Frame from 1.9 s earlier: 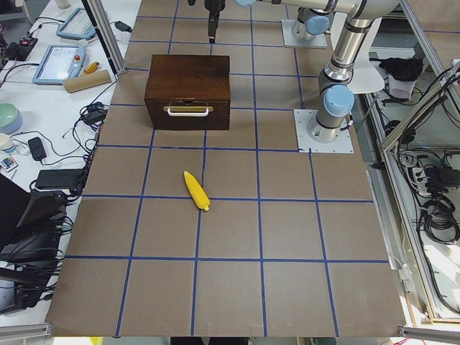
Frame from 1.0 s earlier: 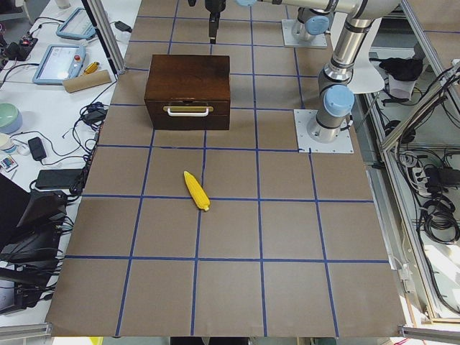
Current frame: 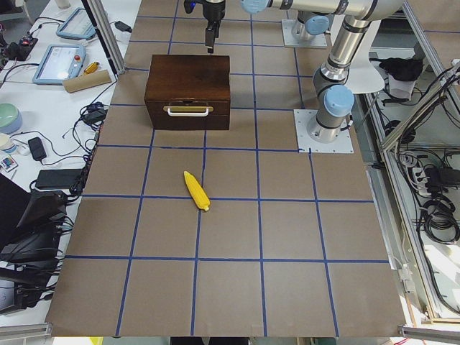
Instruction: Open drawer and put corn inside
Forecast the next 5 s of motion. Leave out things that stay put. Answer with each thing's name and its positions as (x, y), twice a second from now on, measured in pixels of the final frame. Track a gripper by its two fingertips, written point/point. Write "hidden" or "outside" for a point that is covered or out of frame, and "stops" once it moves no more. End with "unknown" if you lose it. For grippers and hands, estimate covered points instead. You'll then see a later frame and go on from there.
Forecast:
robot's left gripper: (211, 53)/(215, 39) (207, 81)/(210, 65) (202, 117)/(204, 98) (196, 137)/(197, 118) (198, 137)/(198, 118) (198, 134)/(197, 114) (196, 129)/(196, 109) (195, 131)/(195, 111) (195, 133)/(195, 113) (195, 134)/(194, 115) (195, 137)/(194, 117)

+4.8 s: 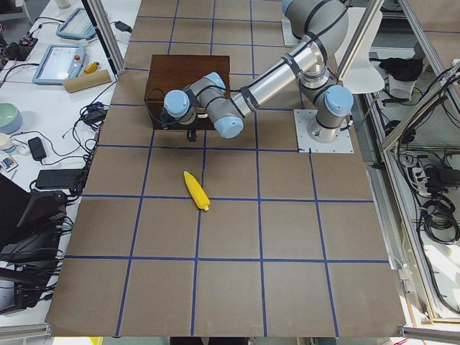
wooden drawer with white handle: (188, 105) (188, 106) (188, 109) (188, 113) (187, 116) (187, 118) (187, 120) (187, 122) stops
robot's left gripper: (195, 136)/(194, 116) (194, 137)/(194, 117) (195, 141)/(194, 121) (195, 147)/(194, 127) (195, 150)/(194, 130) (195, 155)/(195, 135) (195, 157)/(195, 137) (195, 160)/(195, 140) (195, 162)/(195, 141) (195, 162)/(195, 141) (192, 157)/(193, 136)

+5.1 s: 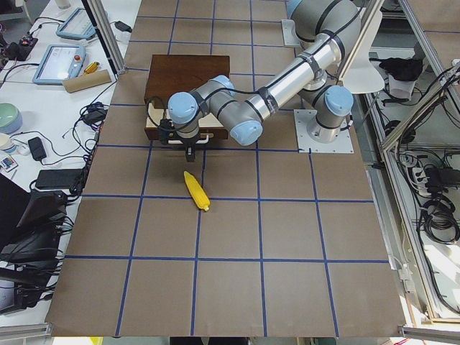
yellow corn cob: (196, 190) (196, 190) (196, 190) (196, 191) (197, 191) (197, 191) (196, 191) (196, 190) (196, 190) (196, 186) (196, 165)
robot's left gripper: (192, 158)/(193, 137) (191, 173)/(194, 153) (191, 192)/(195, 172) (192, 198)/(196, 178) (194, 201)/(197, 181) (195, 203)/(198, 183) (195, 203)/(199, 184) (197, 197)/(198, 192) (197, 195)/(197, 194) (195, 194)/(195, 193) (196, 182)/(196, 181)

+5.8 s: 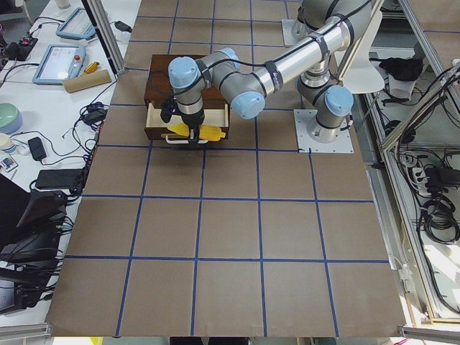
yellow corn cob: (197, 132) (195, 118) (192, 105) (189, 118) (188, 124) stops
robot's left gripper: (199, 141)/(199, 140) (194, 117)/(194, 116) (194, 112)/(194, 109) (193, 117)/(194, 102) (194, 114)/(195, 96) (208, 93)/(208, 75) (210, 70)/(210, 54) (213, 53)/(215, 40) (214, 50)/(217, 36) stops

